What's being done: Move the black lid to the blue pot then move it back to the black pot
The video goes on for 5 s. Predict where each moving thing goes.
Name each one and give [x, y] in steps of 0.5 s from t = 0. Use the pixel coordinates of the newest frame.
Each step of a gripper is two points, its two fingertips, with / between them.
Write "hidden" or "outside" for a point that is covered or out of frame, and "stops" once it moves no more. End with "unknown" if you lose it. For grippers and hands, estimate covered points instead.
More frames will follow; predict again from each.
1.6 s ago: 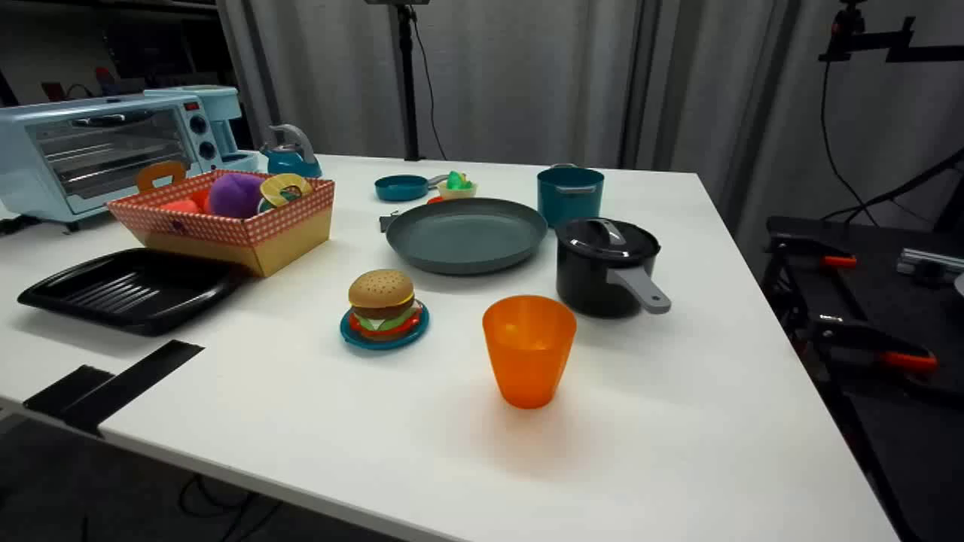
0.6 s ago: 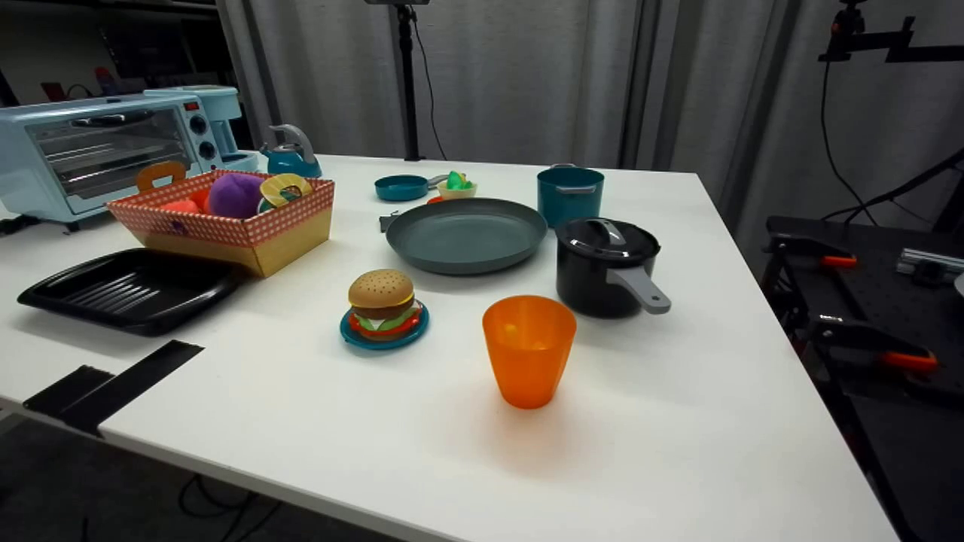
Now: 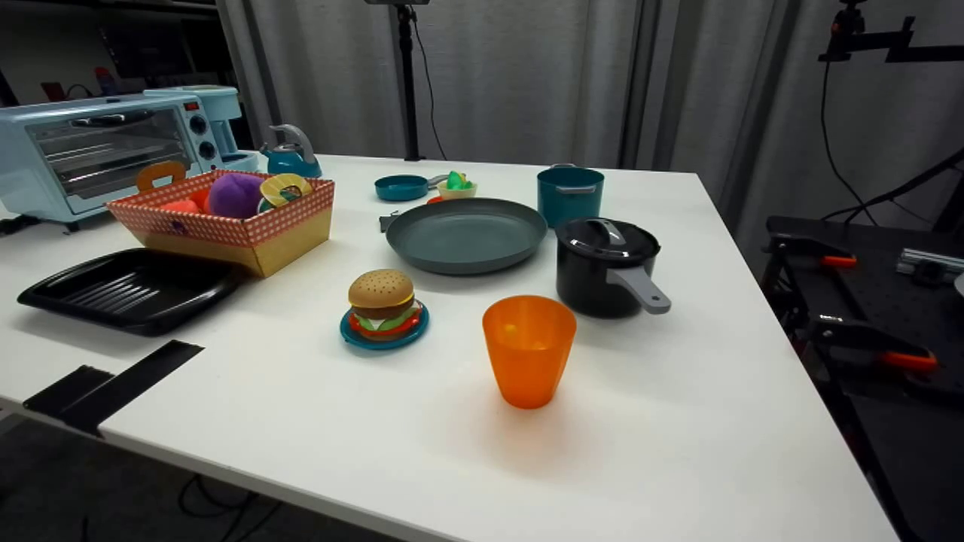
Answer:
gripper: outside outside outside outside outside [687, 47]/[665, 61] [693, 95]/[646, 119] [680, 135]/[619, 156] [664, 162]/[595, 179] [630, 179]/[558, 191] [629, 195]/[554, 206]

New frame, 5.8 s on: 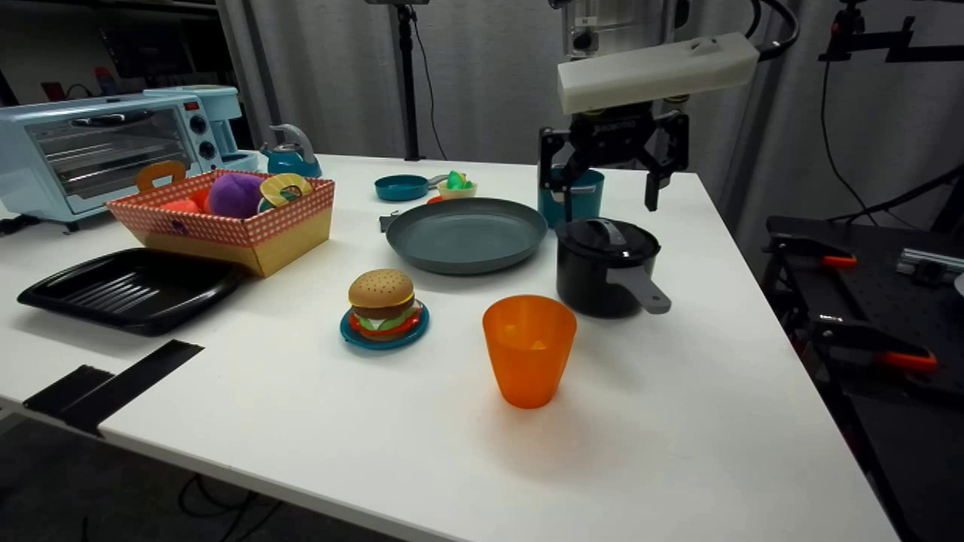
dark transparent lid with gray handle: [607, 238] [613, 239] [608, 238] [610, 219] [618, 176] [633, 136] [639, 121] [620, 107] [595, 108] [579, 119] [576, 121]
gripper: [647, 209]/[570, 219] [649, 229]/[587, 236] [621, 234]/[600, 236] [617, 227]/[603, 228] [626, 163]/[611, 166] [641, 127]/[628, 129] [653, 116]/[641, 119] [626, 101]/[615, 103] [599, 103]/[588, 105] [585, 117]/[575, 119] [579, 121]/[570, 124]

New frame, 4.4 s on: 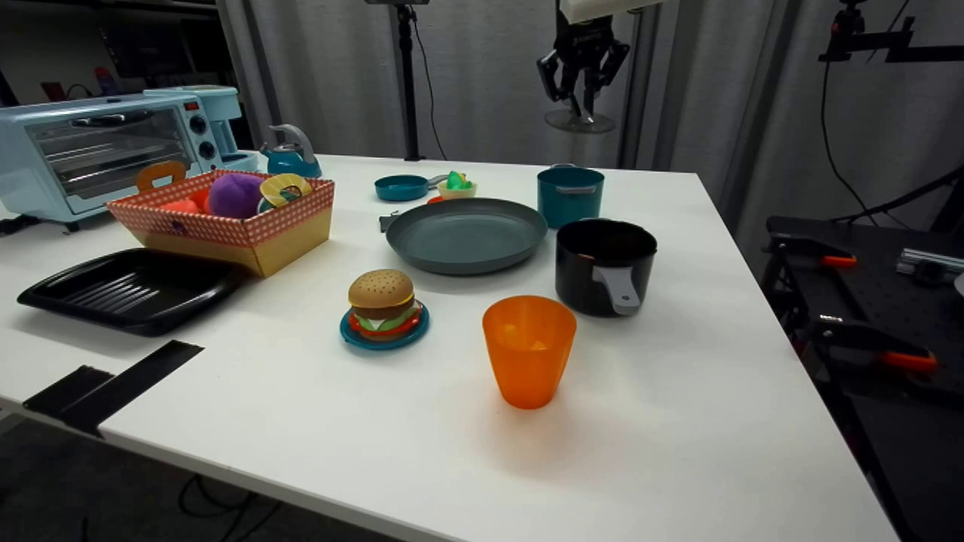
dark transparent lid with gray handle: [580, 119] [577, 121] [574, 123] [571, 125] [571, 126] [571, 127] [574, 134] [578, 148] [579, 157] [580, 166] [578, 168]
gripper: [587, 115]/[577, 118] [580, 120]/[571, 123] [578, 122]/[569, 124] [578, 121]/[569, 124] [578, 122]/[569, 125] [578, 122]/[569, 125] [580, 131]/[571, 134] [586, 145]/[577, 149] [585, 161]/[576, 164] stops

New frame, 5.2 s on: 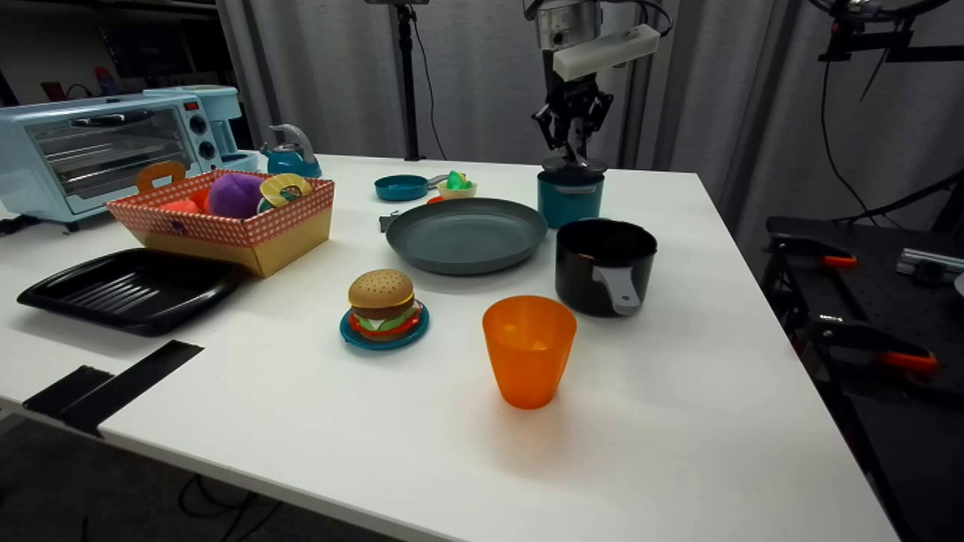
dark transparent lid with gray handle: [575, 164] [572, 167] [571, 173] [564, 175] [558, 176] [551, 178] [554, 176] [567, 173] [569, 175] [563, 159] [550, 135]
gripper: [581, 160]/[572, 163] [577, 164]/[569, 167] [577, 171]/[568, 174] [576, 171]/[568, 174] [586, 165]/[556, 176] [593, 159]/[547, 174] [591, 162]/[552, 174] [577, 169]/[565, 173] [575, 169]/[568, 172] [569, 155]/[561, 157] [556, 129]/[548, 131]

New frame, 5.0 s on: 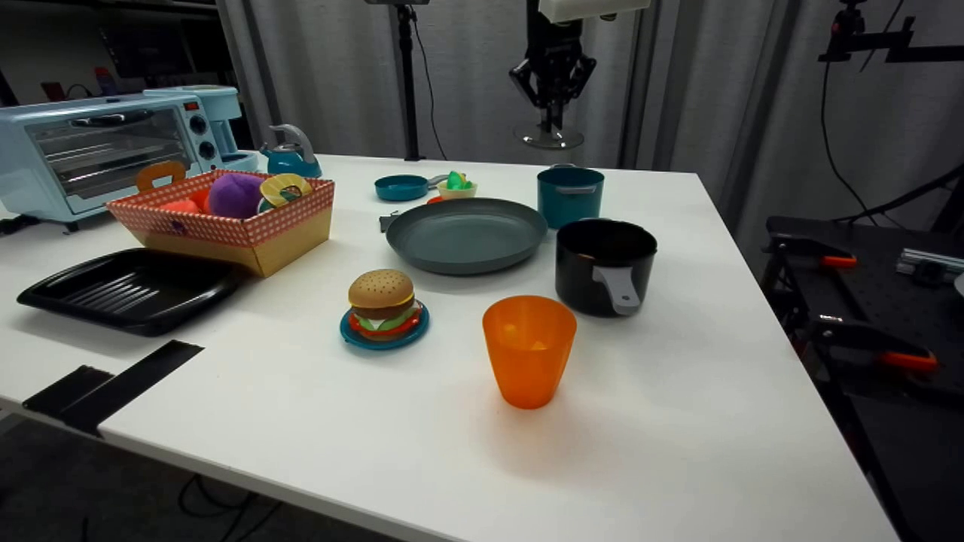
dark transparent lid with gray handle: [550, 135] [554, 139] [563, 151] [568, 165] [583, 185] [604, 191] [627, 200] [617, 209] [607, 219] [600, 220] [594, 219]
gripper: [556, 129]/[548, 131] [561, 133]/[553, 135] [572, 143]/[563, 145] [572, 156]/[563, 159] [591, 178]/[581, 181] [613, 182]/[603, 185] [640, 193]/[629, 197] [638, 216]/[628, 219] [621, 217]/[612, 220] [594, 206]/[585, 208] [587, 206]/[578, 209]

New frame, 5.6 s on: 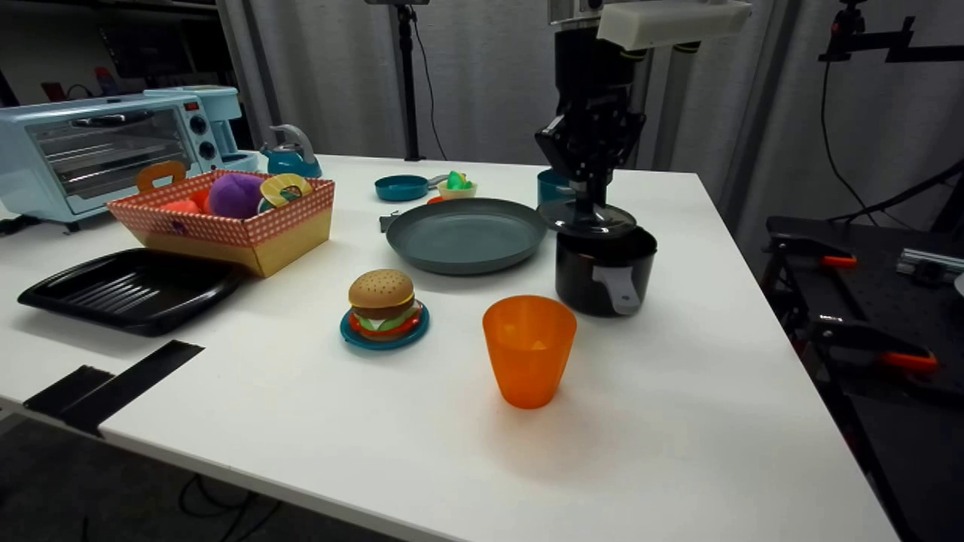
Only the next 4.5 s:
dark transparent lid with gray handle: [587, 217] [611, 228] [622, 234] [614, 232] [605, 230] [594, 229] [583, 228] [585, 225] [590, 223] [592, 221]
black pot with gray handle: [605, 268] [605, 267] [603, 266] [598, 264] [592, 262] [583, 261] stops
gripper: [596, 209]/[587, 212] [629, 230]/[620, 233] [636, 227]/[627, 231] [634, 226]/[626, 230] [615, 223]/[607, 226] [593, 221]/[585, 224] [593, 220]/[568, 231] [599, 217]/[550, 241] [597, 215]/[548, 238] [592, 208]/[543, 230]

